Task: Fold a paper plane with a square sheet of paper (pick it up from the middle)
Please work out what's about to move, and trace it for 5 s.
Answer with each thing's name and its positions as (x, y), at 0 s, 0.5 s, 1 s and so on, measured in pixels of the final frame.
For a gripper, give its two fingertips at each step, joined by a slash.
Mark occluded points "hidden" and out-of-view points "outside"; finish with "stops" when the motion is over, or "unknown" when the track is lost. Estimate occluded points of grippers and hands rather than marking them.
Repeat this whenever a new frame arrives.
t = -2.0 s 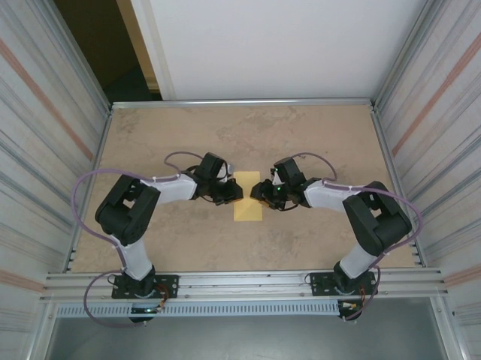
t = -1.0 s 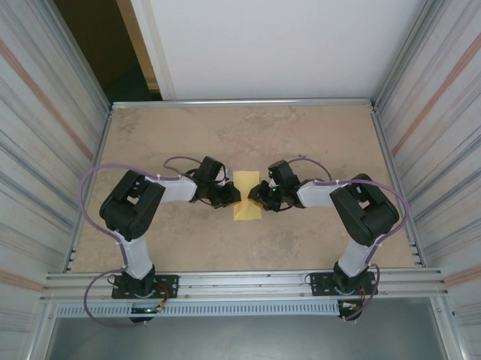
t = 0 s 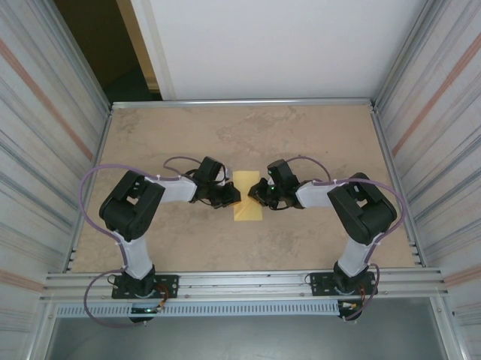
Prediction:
yellow sheet of paper: (247, 196) (248, 183) (249, 171) (250, 163) (251, 160) hidden hidden hidden hidden (221, 184) (221, 185)
robot's left gripper: (239, 202)/(241, 201) (228, 188)/(233, 184) (233, 179)/(241, 168) (242, 174)/(246, 168) (243, 170)/(244, 168) (239, 173)/(239, 173) (218, 170)/(219, 170) (211, 182)/(212, 182) (230, 192)/(236, 195) (218, 185)/(234, 183) (183, 209)/(200, 196)
robot's right gripper: (249, 195)/(251, 196) (254, 186)/(254, 186) (257, 160)/(257, 160) (255, 158)/(255, 158) (256, 157)/(257, 158) (270, 158)/(278, 166) (290, 164)/(306, 174) (302, 163)/(318, 175) (307, 168)/(322, 180) (276, 179)/(294, 187) (213, 187)/(229, 190)

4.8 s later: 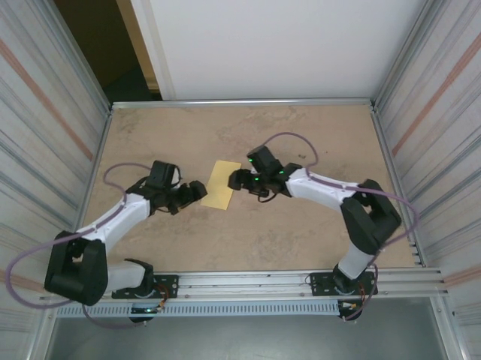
yellow sheet of paper: (221, 184) (221, 185) (234, 191) (238, 193) stops
robot's left gripper: (189, 204)/(206, 194) (182, 211)/(200, 198) (191, 211)/(207, 198) (209, 208)/(221, 199) (221, 207)/(228, 202) (223, 206)/(230, 202) (224, 202)/(231, 198) (226, 202)/(232, 199) (230, 206)/(234, 203) (230, 201)/(233, 198) (229, 200)/(231, 198)
robot's right gripper: (232, 184)/(249, 188) (211, 191)/(225, 194) (229, 200)/(241, 200) (238, 188)/(246, 191) (242, 190)/(249, 193) stops

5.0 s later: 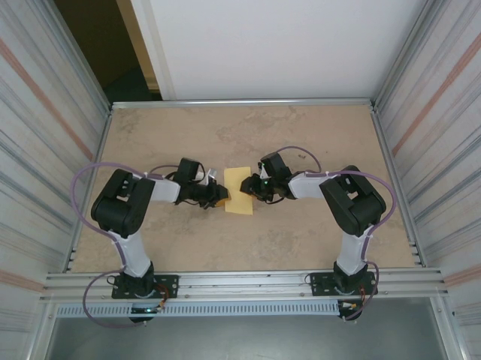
yellow sheet of paper: (238, 191) (239, 190) (239, 189) (239, 189) (239, 189) (239, 189) (237, 192) (234, 195) (234, 202) stops
robot's left gripper: (229, 200)/(231, 198) (230, 197)/(230, 197) (231, 195)/(231, 194) (232, 196)/(232, 195) (232, 195)/(232, 195) (232, 195)/(232, 195) (231, 196)/(233, 194) (220, 185)/(224, 180) (229, 189)/(231, 187) (229, 193)/(232, 192) (230, 192)/(232, 191)
robot's right gripper: (242, 190)/(248, 193) (242, 186)/(256, 187) (234, 212)/(248, 199) (235, 215)/(244, 200) (234, 208)/(242, 196) (234, 206)/(239, 198) (233, 202)/(234, 200) (231, 210)/(231, 210) (231, 220)/(231, 220) (236, 213)/(236, 213) (244, 210)/(244, 210)

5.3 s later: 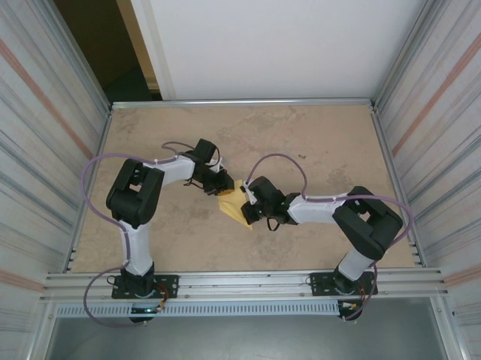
robot's left gripper: (231, 192)/(234, 190) (233, 191)/(235, 190) (234, 190)/(237, 190) (235, 191)/(237, 190) (235, 191)/(237, 190) (234, 190)/(237, 189) (222, 187)/(227, 184) (229, 199)/(231, 198) (234, 203)/(235, 203) (233, 207)/(234, 206) (232, 209)/(233, 208)

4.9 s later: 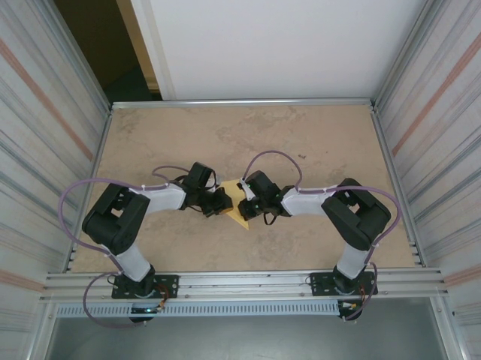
robot's right gripper: (241, 208)/(241, 208) (240, 208)/(241, 208) (240, 208)/(241, 208) (240, 208)/(241, 208) (242, 198)/(252, 196) (238, 209)/(239, 209) (235, 217)/(235, 217) (237, 216)/(238, 216) stops

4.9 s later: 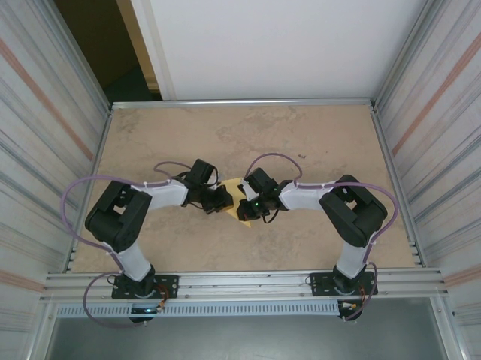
robot's left gripper: (232, 206)/(234, 206) (230, 209)/(231, 209) (231, 209)/(232, 208) (232, 208)/(233, 208) (231, 208)/(232, 208) (231, 208)/(232, 208) (231, 207)/(232, 207) (229, 207)/(230, 206) (212, 200)/(215, 198) (207, 196)/(212, 192) (217, 204)/(222, 200)
robot's right gripper: (240, 216)/(240, 216) (240, 215)/(240, 214) (236, 215)/(236, 215) (239, 215)/(239, 215) (243, 217)/(243, 217) (261, 228)/(261, 228) (242, 213)/(242, 213) (243, 216)/(243, 216) (242, 215)/(242, 215) (237, 195)/(243, 196) (241, 197)/(247, 198)

